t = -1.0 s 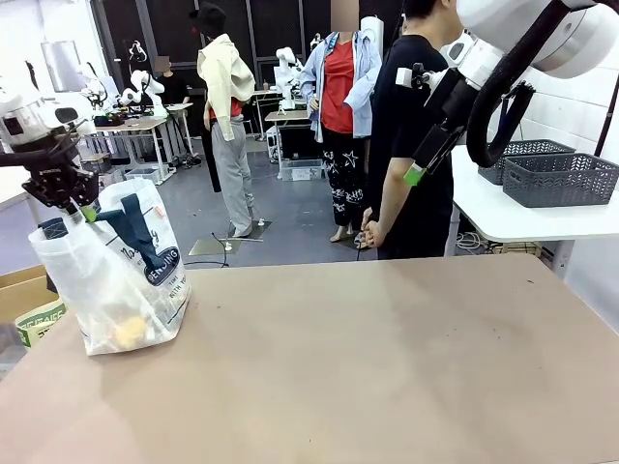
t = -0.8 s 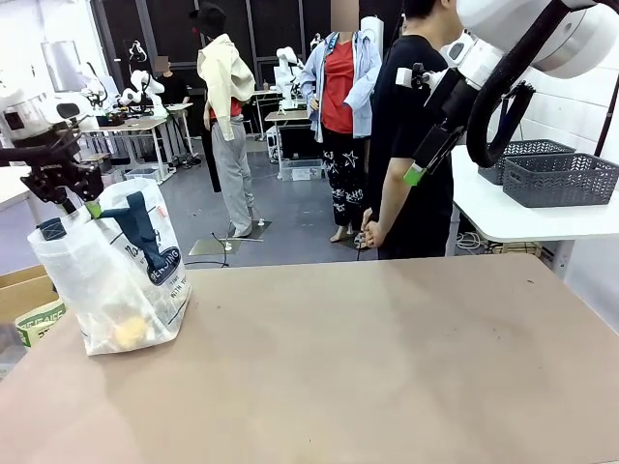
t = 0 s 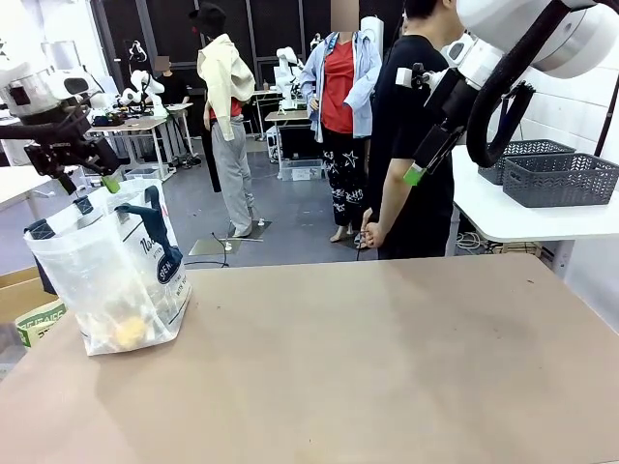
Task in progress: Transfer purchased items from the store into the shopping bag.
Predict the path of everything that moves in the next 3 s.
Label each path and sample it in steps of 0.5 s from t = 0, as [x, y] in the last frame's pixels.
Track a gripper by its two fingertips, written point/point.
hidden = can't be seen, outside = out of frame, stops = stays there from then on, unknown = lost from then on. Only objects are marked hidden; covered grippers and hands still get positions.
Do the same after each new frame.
robot's left gripper: [115, 191]/[76, 192] [117, 185]/[80, 185] [117, 187]/[80, 186] [117, 187]/[80, 186] [121, 184]/[85, 183] [142, 170]/[129, 168] [153, 166]/[154, 155]

